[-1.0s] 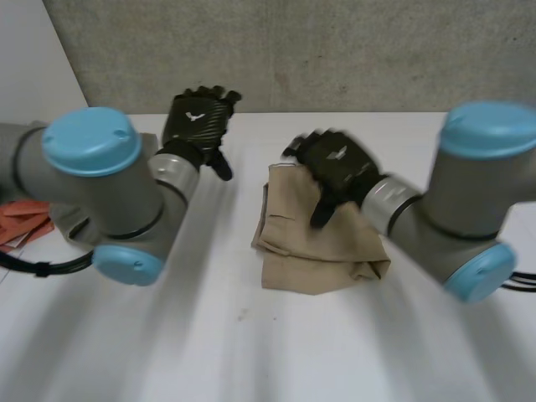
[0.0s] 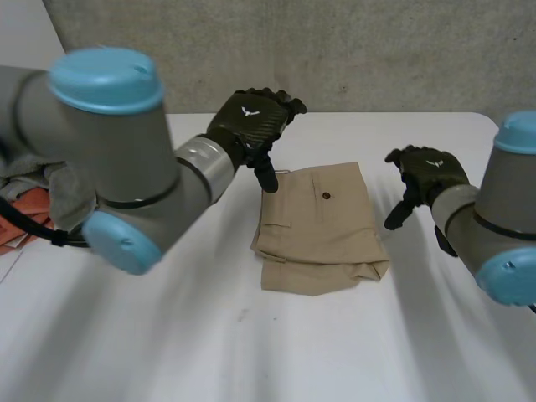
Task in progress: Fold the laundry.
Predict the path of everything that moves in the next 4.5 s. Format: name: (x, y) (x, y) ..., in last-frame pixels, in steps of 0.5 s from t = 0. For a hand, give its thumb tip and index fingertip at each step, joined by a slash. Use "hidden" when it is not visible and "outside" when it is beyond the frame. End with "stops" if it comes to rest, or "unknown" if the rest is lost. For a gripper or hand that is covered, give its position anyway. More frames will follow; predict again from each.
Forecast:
folded khaki shorts: (318, 230) (317, 230) (324, 219) (384, 182) (447, 185) (472, 186) (474, 187) stops
left black robot hand: (271, 189)/(303, 110) (264, 236)/(318, 147) (265, 234)/(318, 144) (265, 236)/(319, 145) (267, 237)/(320, 147) (268, 240)/(320, 152) (268, 244)/(320, 157) (270, 246)/(322, 160) stops
right black robot hand: (389, 225)/(387, 159) (361, 267)/(362, 210) (359, 233)/(360, 201) (422, 167)/(425, 146) (486, 172)/(499, 130) (502, 185)/(517, 138) outside outside (520, 215)/(524, 175) outside

